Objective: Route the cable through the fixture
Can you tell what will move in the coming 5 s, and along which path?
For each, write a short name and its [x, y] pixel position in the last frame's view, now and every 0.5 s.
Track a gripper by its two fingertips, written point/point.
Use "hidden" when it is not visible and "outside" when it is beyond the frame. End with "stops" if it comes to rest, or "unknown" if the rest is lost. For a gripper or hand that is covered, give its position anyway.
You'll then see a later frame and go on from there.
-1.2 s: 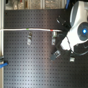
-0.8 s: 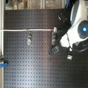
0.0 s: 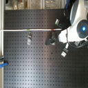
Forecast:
white cable with colored marks: [39, 30] [42, 30] [43, 29] [43, 29] [44, 29] [44, 29] [45, 29] [46, 30] [48, 29] [50, 29] [50, 29]
robot gripper: [69, 29]/[70, 31] [74, 28]/[74, 30] [76, 26]/[76, 28] [76, 26]/[76, 28] [77, 26]/[76, 28] [78, 26]/[77, 28] [79, 27]/[77, 29] [80, 28]/[78, 29] outside outside outside

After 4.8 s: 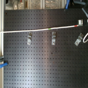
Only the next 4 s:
white cable with colored marks: [51, 29] [50, 28] [48, 28] [47, 28] [46, 28] [46, 28] [45, 28] [45, 28] [44, 28]
robot gripper: outside outside [86, 24]/[85, 26] [81, 24]/[81, 26] [78, 23]/[78, 25] [78, 23]/[78, 25] [76, 22]/[77, 24] [75, 21]/[76, 23] [73, 20]/[74, 22]

